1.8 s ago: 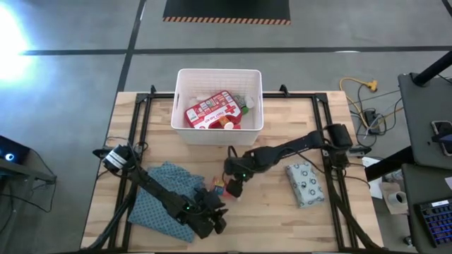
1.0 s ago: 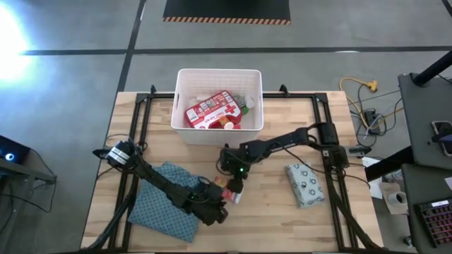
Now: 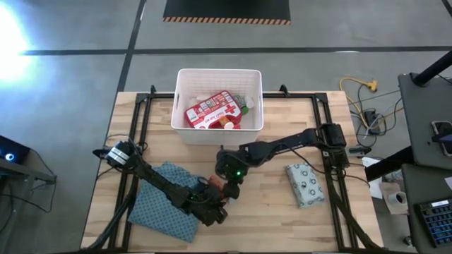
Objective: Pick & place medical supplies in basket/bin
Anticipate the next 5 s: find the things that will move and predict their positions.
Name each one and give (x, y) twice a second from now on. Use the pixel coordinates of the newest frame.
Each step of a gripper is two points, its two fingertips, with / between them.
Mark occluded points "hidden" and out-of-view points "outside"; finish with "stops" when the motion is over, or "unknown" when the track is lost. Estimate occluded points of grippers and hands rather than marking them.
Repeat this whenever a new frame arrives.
small red medicine box: (221, 189) (221, 191) (220, 191) (220, 190) (220, 189) (221, 188) (221, 188) (215, 179) (210, 153) (224, 96) (229, 101)
robot's left gripper: (222, 198)/(225, 201) (222, 198)/(225, 202) (222, 200)/(224, 203) (220, 202)/(223, 205) (215, 203)/(218, 207) (214, 204)/(217, 207) (213, 205)/(216, 208) (211, 205)/(214, 209) (197, 203)/(199, 207) (195, 194)/(197, 197) (208, 169)/(211, 170)
robot's right gripper: (225, 198)/(227, 191) (227, 194)/(229, 186) (225, 194)/(228, 185) (221, 195)/(224, 185) (222, 193)/(225, 183) (221, 193)/(224, 183) (222, 195)/(225, 186) (220, 187)/(221, 186) (209, 159)/(209, 158) (226, 98)/(227, 97) (227, 108)/(231, 103)

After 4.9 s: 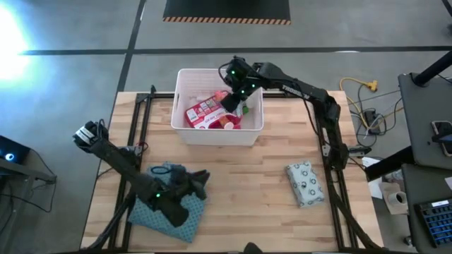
small red medicine box: (229, 99) (228, 109) (227, 112) (228, 110) (229, 106) stops
pale patterned soft packet: (305, 184) (305, 184) (305, 184) (305, 184) (305, 184) (305, 184) (305, 184) (305, 184) (305, 184) (305, 184) (285, 184)
robot's left gripper: (206, 172)/(209, 173) (211, 161)/(215, 162) (212, 142)/(215, 145) (210, 136)/(213, 140) (211, 132)/(213, 136) (211, 133)/(213, 137) (213, 127)/(216, 131) (217, 115)/(220, 119) (219, 123)/(222, 127) (220, 131)/(222, 136) (219, 133)/(221, 137)
robot's right gripper: (227, 105)/(230, 102) (221, 101)/(227, 89) (238, 108)/(245, 97) (260, 136)/(269, 124) (290, 158)/(303, 149) (299, 167)/(312, 162) (299, 175)/(312, 166) (314, 177)/(325, 171) (322, 175)/(324, 174) (313, 185)/(313, 185) (281, 182)/(281, 182)

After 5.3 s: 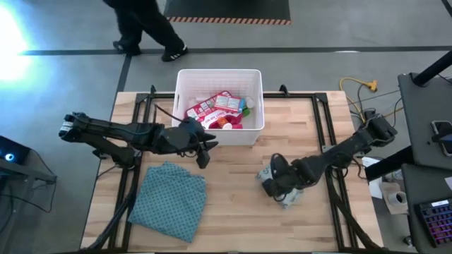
pale patterned soft packet: (280, 186) (280, 186) (280, 186) (257, 188) (232, 190) (225, 190) (225, 190) (225, 190) (227, 190) (231, 191) (234, 191)
robot's left gripper: (216, 136)/(218, 141) (211, 153)/(213, 157) (201, 172)/(203, 176) (197, 194)/(199, 196) (198, 200)/(201, 201) (205, 194)/(207, 195) (210, 184)/(212, 185) (209, 178)/(214, 180) (213, 182)/(220, 184) (220, 182)/(227, 185) (221, 183)/(228, 186)
robot's right gripper: (274, 178)/(274, 178) (280, 183)/(280, 183) (297, 178)/(297, 178) (283, 187)/(283, 187) (244, 190)/(244, 190) (229, 192)/(230, 189) (232, 194)/(237, 186) (230, 194)/(235, 188) (234, 194)/(239, 189) (241, 195)/(246, 190) (241, 195)/(246, 189)

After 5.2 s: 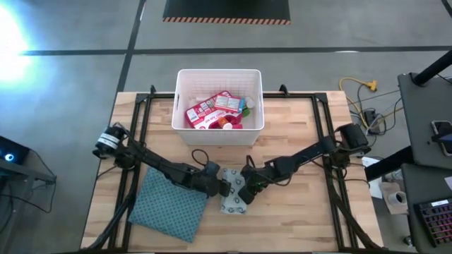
pale patterned soft packet: (234, 191) (235, 193) (235, 192) (234, 193) (234, 193) (235, 194) (236, 195) (237, 194) (236, 184) (233, 167) (228, 137)
robot's left gripper: (223, 182)/(230, 185) (225, 183)/(232, 186) (225, 183)/(232, 186) (216, 180)/(223, 183) (217, 181)/(226, 185) (221, 184)/(230, 187) (227, 182)/(235, 185) (230, 183)/(236, 187) (230, 178)/(234, 182) (220, 147)/(223, 153) (209, 99)/(216, 103)
robot's right gripper: (243, 195)/(248, 189) (242, 195)/(246, 189) (243, 196)/(247, 190) (242, 195)/(247, 189) (242, 195)/(246, 189) (242, 197)/(247, 190) (244, 197)/(248, 191) (243, 196)/(246, 190) (248, 188)/(251, 181) (264, 159)/(265, 152) (265, 154)/(268, 147)

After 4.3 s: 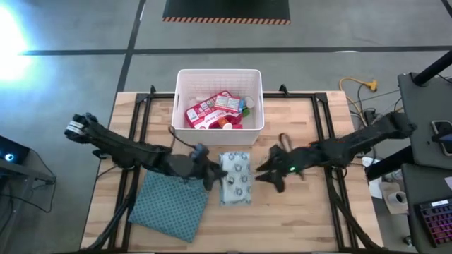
pale patterned soft packet: (235, 179) (230, 149) (224, 119) (220, 102) stops
robot's left gripper: (224, 168)/(228, 173) (211, 108)/(217, 114) (211, 96)/(218, 99) (210, 93)/(219, 98) (210, 88)/(222, 94) (222, 99)/(233, 110) (220, 117)/(227, 129) (199, 125)/(199, 135) (186, 131)/(183, 142) (173, 136)/(167, 146) (177, 137)/(175, 145)
robot's right gripper: (254, 179)/(255, 171) (270, 150)/(272, 144) (261, 161)/(264, 154) (260, 164)/(263, 157) (260, 164)/(263, 157) (258, 162)/(260, 157) (271, 155)/(271, 147) (290, 145)/(289, 137) (288, 148)/(283, 140) (287, 142)/(283, 135) (298, 140)/(294, 132)

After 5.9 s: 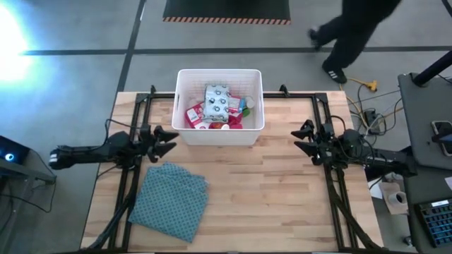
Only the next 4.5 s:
robot's left gripper: (181, 137)/(180, 145) (183, 139)/(184, 148) (185, 142)/(187, 150) stops

